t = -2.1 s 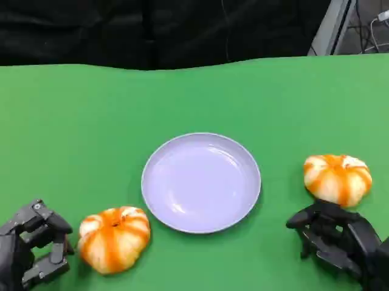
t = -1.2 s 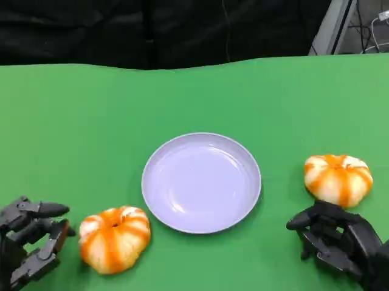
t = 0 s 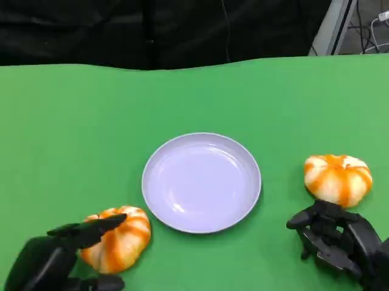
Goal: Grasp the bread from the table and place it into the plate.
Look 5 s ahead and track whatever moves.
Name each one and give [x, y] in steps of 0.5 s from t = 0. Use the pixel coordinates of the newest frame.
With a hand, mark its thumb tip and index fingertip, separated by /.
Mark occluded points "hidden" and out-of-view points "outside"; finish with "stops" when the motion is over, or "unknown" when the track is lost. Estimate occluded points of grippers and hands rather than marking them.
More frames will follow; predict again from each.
orange-striped round bread: [115, 239] [120, 229] [120, 224] [118, 223] [115, 224] [111, 229] [103, 230] [104, 203] [121, 177] [145, 166] [166, 168]
left robot hand: [123, 283]/[126, 216] [136, 274]/[137, 209] [135, 258]/[139, 201] [122, 254]/[138, 205] [119, 250]/[136, 210] [119, 254]/[132, 214] [110, 255]/[123, 212] [111, 232]/[125, 188] [126, 207]/[141, 167] [148, 195]/[164, 158] [168, 195]/[185, 160]

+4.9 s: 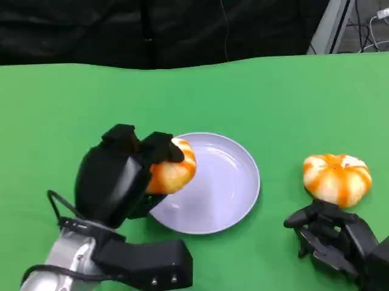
orange-striped round bread: [164, 166] [173, 174] [183, 181] [191, 188] [193, 190] [194, 192] [194, 194] [194, 196] stops
left robot hand: [167, 193]/[183, 158] [174, 201]/[193, 166] [182, 208]/[202, 173] [191, 213]/[212, 175] [203, 207]/[218, 157] [189, 205]/[201, 150] [156, 206]/[169, 149] [124, 206]/[137, 149] [102, 207]/[106, 156] [88, 207]/[75, 168] [78, 208]/[54, 180]

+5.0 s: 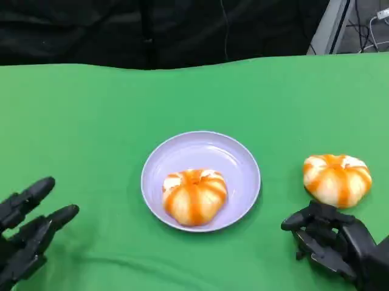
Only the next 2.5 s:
left robot hand: [78, 208]/[54, 180] [85, 218]/[66, 190] [87, 221]/[72, 194] [79, 227]/[74, 209] [72, 233]/[75, 223] [66, 238]/[77, 234]

